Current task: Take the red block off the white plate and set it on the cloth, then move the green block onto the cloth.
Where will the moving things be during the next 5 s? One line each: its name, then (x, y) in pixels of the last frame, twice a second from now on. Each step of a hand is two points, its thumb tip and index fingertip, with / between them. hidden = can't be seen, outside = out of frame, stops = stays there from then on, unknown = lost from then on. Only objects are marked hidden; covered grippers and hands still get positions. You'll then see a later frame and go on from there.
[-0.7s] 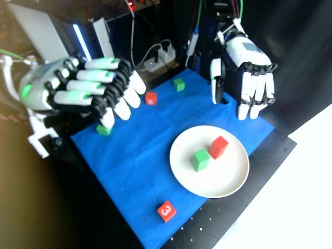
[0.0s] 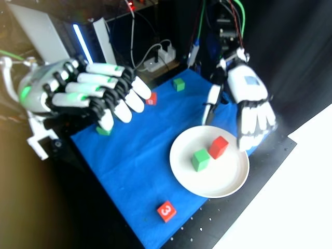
red rectangular block: (218, 147) (218, 147) (218, 146) (218, 135) (218, 111) (211, 93) (197, 87) (191, 87) (184, 97) (178, 109) hidden
left robot hand: (110, 92)/(148, 98) (110, 93)/(148, 99) (111, 94)/(149, 100) (111, 95)/(149, 101) (111, 95)/(148, 101) (110, 95)/(147, 101) (109, 94)/(145, 101) (108, 95)/(143, 101) (107, 96)/(143, 102) (109, 106)/(145, 115) (139, 119)/(182, 127)
right robot hand: (204, 124)/(242, 150) (206, 130)/(235, 150) (209, 136)/(228, 151) (210, 129)/(223, 141) (210, 100)/(223, 117) (205, 80)/(215, 99) (194, 74)/(200, 92) (188, 74)/(194, 92) (182, 79)/(196, 97) (187, 78)/(209, 95) (196, 72)/(215, 85)

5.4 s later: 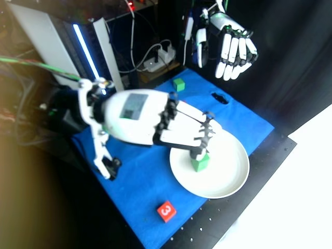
green rectangular block: (200, 160) (200, 160) hidden hidden hidden hidden hidden hidden hidden hidden (163, 126)
left robot hand: (169, 127)/(218, 133) (188, 139)/(224, 143) (191, 150)/(223, 155) (191, 152)/(221, 156) (191, 154)/(218, 158) (192, 156)/(214, 158) (193, 158)/(208, 158) (191, 153)/(205, 152) (182, 141)/(198, 139) (169, 127)/(187, 123) (152, 123)/(167, 121)
right robot hand: (200, 66)/(218, 77) (204, 66)/(214, 73) (204, 67)/(210, 66) (204, 67)/(209, 66) (203, 67)/(208, 66) (203, 67)/(208, 66) (203, 67)/(208, 66) (204, 67)/(208, 66) (206, 67)/(210, 65) (209, 66)/(212, 65) (209, 64)/(214, 62)

